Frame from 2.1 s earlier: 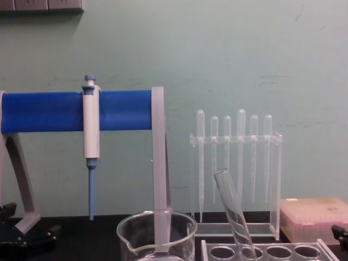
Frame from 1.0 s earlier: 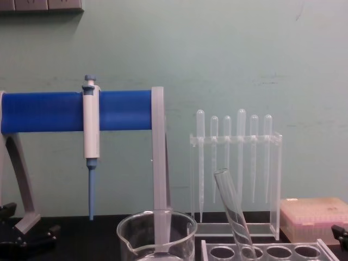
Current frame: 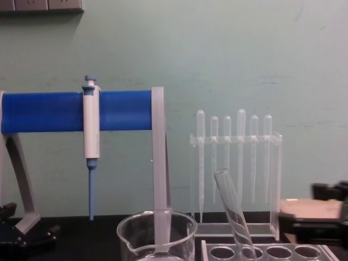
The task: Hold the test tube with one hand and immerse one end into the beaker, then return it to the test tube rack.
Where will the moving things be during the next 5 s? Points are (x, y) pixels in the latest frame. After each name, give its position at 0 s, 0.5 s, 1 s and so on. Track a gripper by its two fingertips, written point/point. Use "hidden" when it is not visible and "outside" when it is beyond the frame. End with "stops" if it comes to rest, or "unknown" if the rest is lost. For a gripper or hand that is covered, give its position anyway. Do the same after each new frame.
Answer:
glass test tube: (238, 223) (238, 223) (238, 223) (238, 223) (251, 195) (264, 164) stops
robot's right gripper: (287, 229)/(319, 197) (224, 236)/(253, 201) (216, 227)/(240, 200) (222, 219)/(232, 207) (243, 160)/(251, 155) (255, 131)/(264, 127) (254, 133)/(263, 129) stops

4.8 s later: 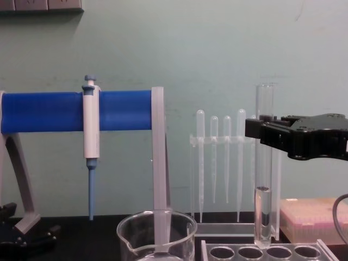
glass test tube: (264, 166) (264, 166) (264, 166) (264, 166) (264, 166) (234, 139) (173, 137) (162, 190) (157, 212) stops
robot's right gripper: (254, 134)/(263, 130) (254, 134)/(263, 130) (254, 134)/(263, 130) (254, 134)/(262, 130) (254, 134)/(263, 130) (231, 108)/(240, 105) (157, 103)/(166, 100) (148, 172)/(157, 168) (147, 194)/(157, 189) (148, 192)/(157, 187) (148, 191)/(157, 186)

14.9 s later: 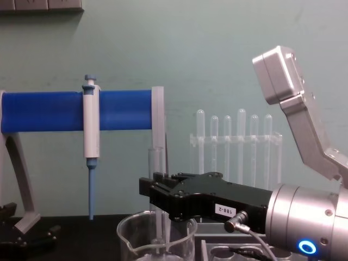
glass test tube: (157, 212) (157, 212) (157, 212) (157, 206) (156, 185) (166, 127) (213, 113) (246, 153) (251, 187) (249, 200) (242, 216)
robot's right gripper: (148, 191)/(157, 186) (148, 191)/(157, 186) (148, 191)/(157, 186) (148, 191)/(157, 186) (145, 183)/(154, 178) (151, 88)/(162, 86) (208, 63)/(218, 61) (240, 127)/(249, 123) (239, 155)/(248, 151) (237, 179)/(246, 174) (229, 207)/(237, 200)

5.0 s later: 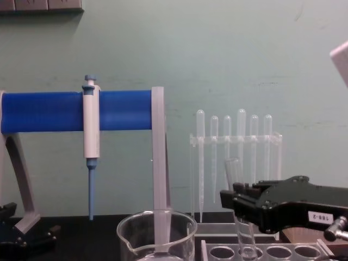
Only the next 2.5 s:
glass test tube: (243, 216) (239, 221) stops
robot's right gripper: (229, 205)/(238, 199) (221, 219)/(237, 206) (269, 227)/(304, 200) outside outside outside

